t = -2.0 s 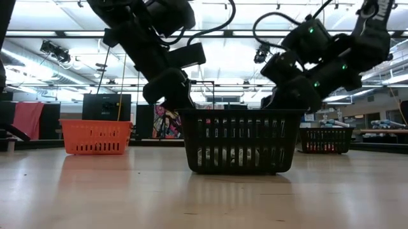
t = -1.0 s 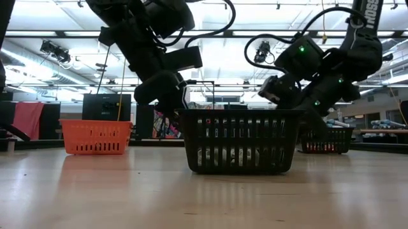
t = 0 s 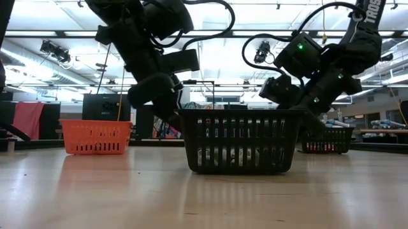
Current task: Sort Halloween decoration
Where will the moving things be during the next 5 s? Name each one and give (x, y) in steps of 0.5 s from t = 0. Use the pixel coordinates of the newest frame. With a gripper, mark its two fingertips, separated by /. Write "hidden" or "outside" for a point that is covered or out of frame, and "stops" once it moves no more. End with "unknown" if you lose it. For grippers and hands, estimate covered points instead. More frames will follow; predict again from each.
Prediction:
robot's left gripper: (189, 130)/(188, 133) (185, 132)/(184, 134) (182, 133)/(180, 136) (180, 134)/(178, 137) (180, 134)/(178, 137) (178, 135)/(176, 138) (178, 135)/(176, 138) (178, 135)/(176, 138) (178, 135)/(176, 138) (186, 132)/(184, 134) (214, 126)/(218, 127)
robot's right gripper: (260, 156)/(257, 154) (260, 150)/(254, 149) (247, 121)/(242, 123) (242, 131)/(237, 131) (245, 149)/(240, 147) (254, 158)/(250, 156) (256, 154)/(253, 152) (249, 93)/(246, 95) (230, 79)/(224, 83) (226, 89)/(219, 94) (244, 85)/(240, 87)

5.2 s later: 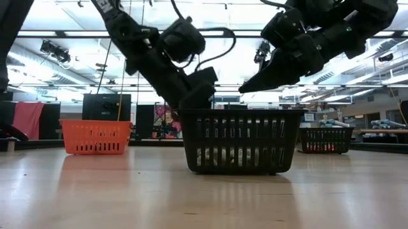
black slotted basket: (240, 141) (223, 122) (224, 124) (256, 138) (263, 141) stops
small orange pumpkin ornament: hidden (259, 152) (288, 152) hidden hidden hidden hidden hidden hidden hidden hidden
robot's left gripper: (215, 136)/(221, 136) (215, 151)/(221, 153) (218, 149)/(222, 151) (222, 129)/(226, 130) (207, 139)/(204, 140) (217, 146)/(211, 149) (213, 155)/(208, 157) (212, 154)/(209, 155) (232, 127)/(232, 129) (267, 117)/(269, 119) (249, 122)/(250, 123)
robot's right gripper: (244, 88)/(240, 91) (242, 88)/(238, 90) (244, 92)/(241, 94) (245, 92)/(241, 94) (247, 95)/(243, 97) (248, 95)/(244, 97) (248, 95)/(244, 97) (249, 98)/(245, 99) (257, 84)/(259, 84) (275, 76)/(279, 76) (284, 104)/(281, 106)

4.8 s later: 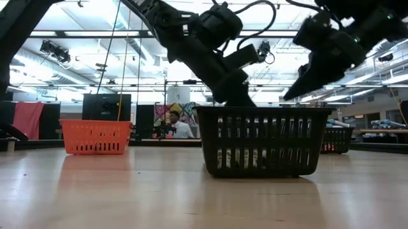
robot's left gripper: (261, 118)/(262, 119) (249, 124)/(249, 125) (232, 123)/(232, 123) (213, 117)/(213, 117) stops
robot's right gripper: (287, 94)/(284, 97) (279, 130)/(275, 129) (281, 159)/(275, 153) (284, 158)/(279, 152) (278, 153)/(276, 150) (277, 152)/(275, 149) (275, 134)/(274, 131) (296, 107)/(299, 104) (310, 124)/(316, 121) (287, 104)/(288, 103) (295, 146)/(290, 142)

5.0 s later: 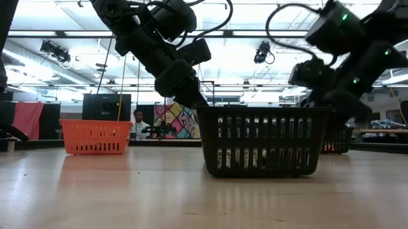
robot's right gripper: (295, 146)/(290, 142) (295, 155)/(291, 150) (286, 145)/(285, 142) (291, 139)/(289, 138) (299, 146)/(295, 143) (301, 151)/(297, 149) (299, 153)/(296, 150) (300, 153)/(297, 152) (297, 150)/(295, 149) (297, 151)/(296, 150) (295, 128)/(295, 128)

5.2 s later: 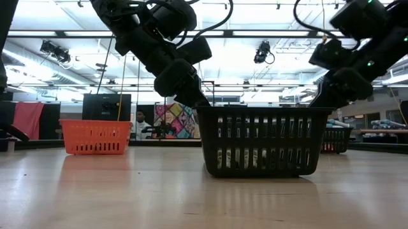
robot's left gripper: (215, 115)/(215, 115) (215, 114)/(215, 115) (218, 122)/(218, 122) (228, 136)/(230, 138) (226, 152)/(227, 154) (213, 145)/(213, 146) (147, 92)/(147, 91) (100, 123)/(96, 123) (101, 107)/(96, 104) (117, 71)/(115, 64) (110, 69)/(105, 60)
robot's right gripper: (302, 118)/(302, 118) (317, 117)/(318, 117) (301, 103)/(302, 104) (297, 96)/(297, 96) (296, 95)/(297, 96) (297, 96)/(297, 96) (297, 96)/(297, 96) (293, 81)/(294, 84) (307, 53)/(306, 57) (315, 52)/(315, 57) (313, 57)/(312, 63)

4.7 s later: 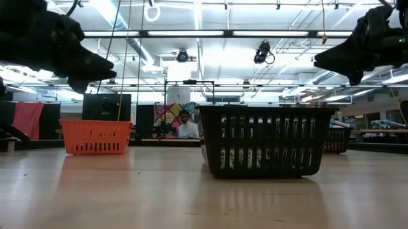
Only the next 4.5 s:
robot's left gripper: (116, 73)/(112, 65) (112, 59)/(106, 51) (111, 61)/(105, 54) stops

